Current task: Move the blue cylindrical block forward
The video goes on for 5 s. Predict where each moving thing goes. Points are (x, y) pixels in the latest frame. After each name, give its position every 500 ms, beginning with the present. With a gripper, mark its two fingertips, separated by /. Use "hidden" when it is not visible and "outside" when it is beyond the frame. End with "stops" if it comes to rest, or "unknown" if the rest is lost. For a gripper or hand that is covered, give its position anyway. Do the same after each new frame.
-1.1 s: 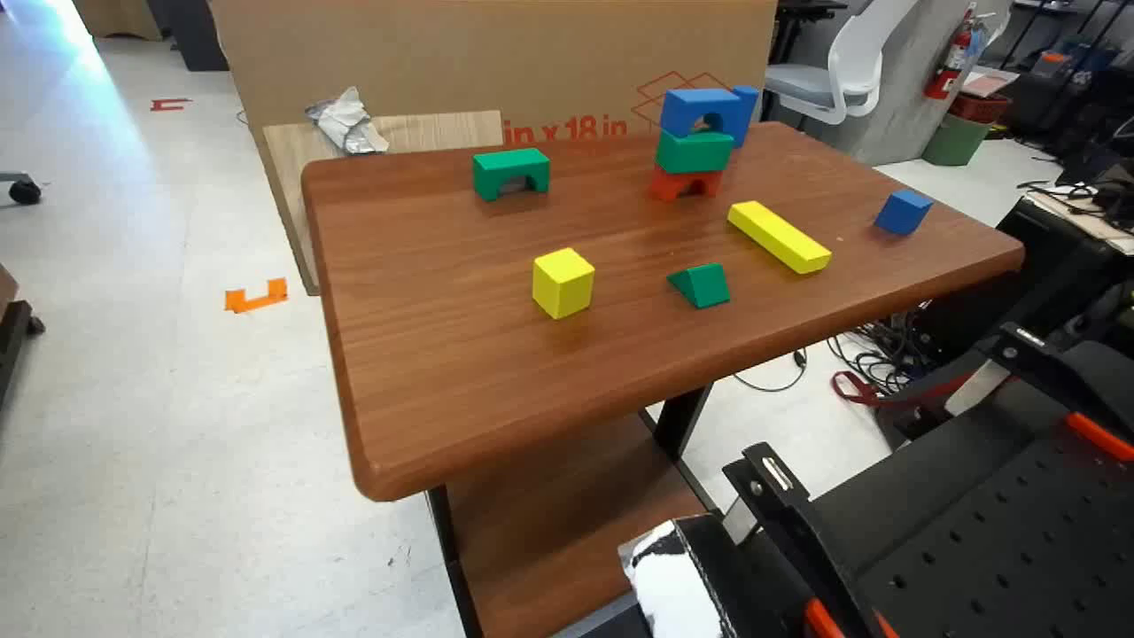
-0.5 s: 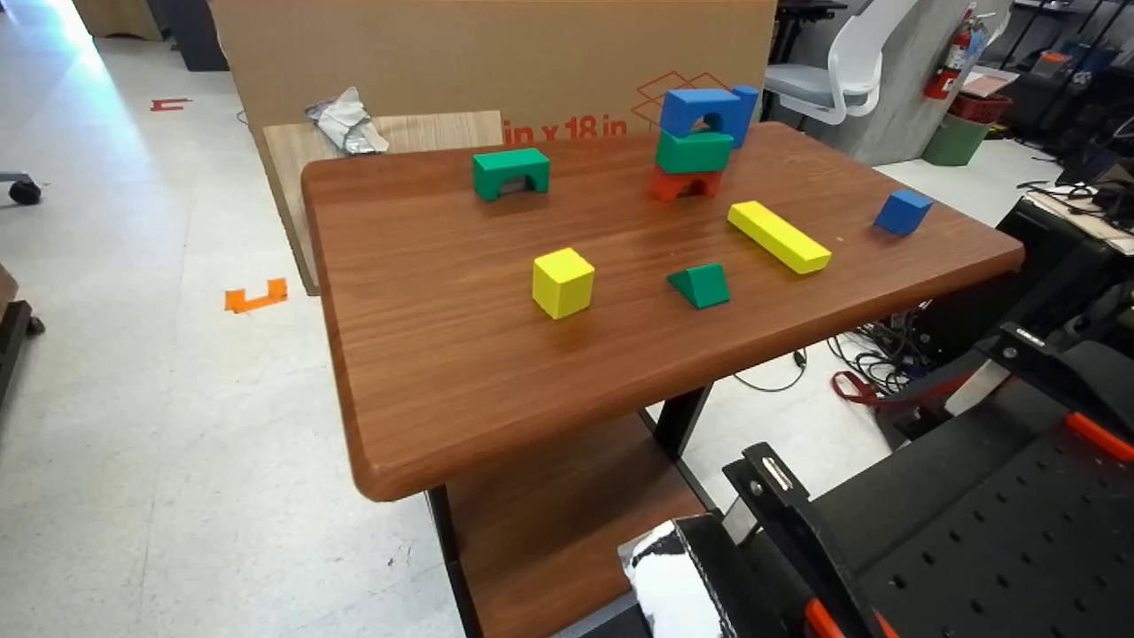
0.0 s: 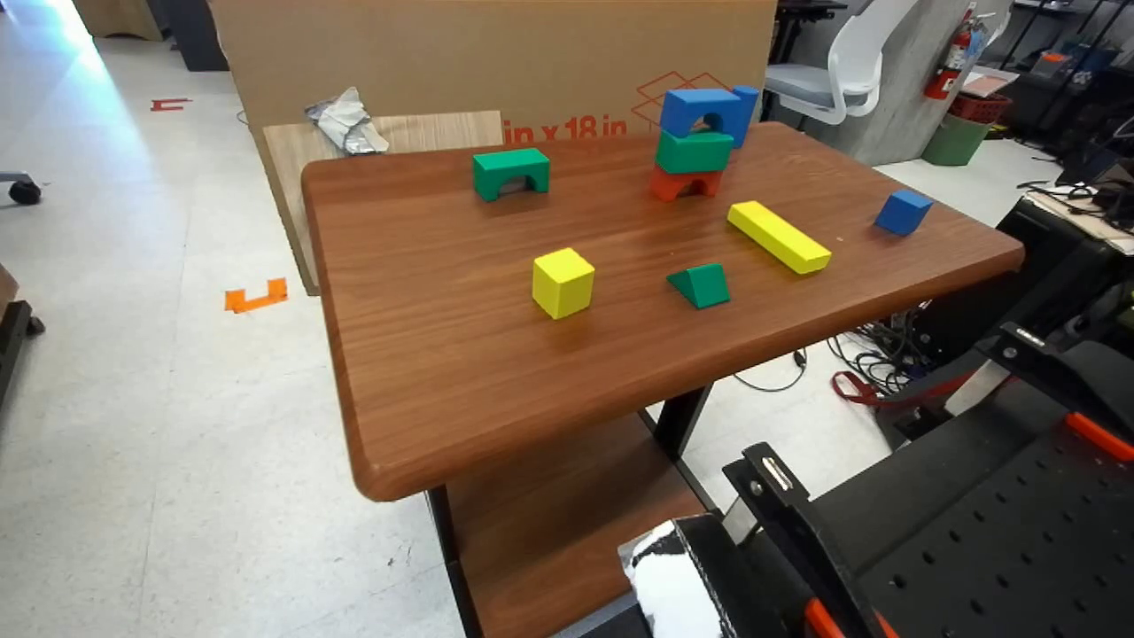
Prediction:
gripper: outside outside outside outside outside outside (818, 25)/(757, 16) (789, 72)/(730, 72) (773, 103)/(714, 105) (773, 97)/(714, 99) (772, 102)/(722, 105)

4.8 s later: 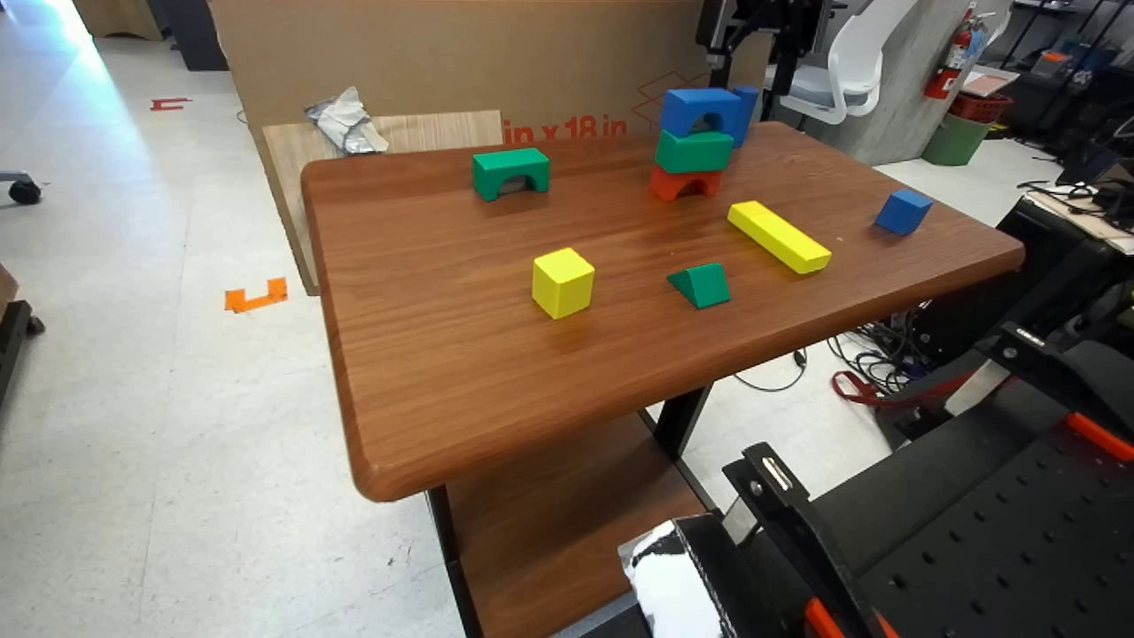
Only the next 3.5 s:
blue cylindrical block: (741, 117) (741, 117) (763, 90) (796, 58) (830, 125) (853, 163) stops
gripper: (776, 98)/(718, 100) (760, 109)/(729, 112) (767, 88)/(747, 91) (818, 47)/(796, 50) (866, 137)/(844, 141) (883, 156)/(857, 160) (931, 125)/(864, 131) outside

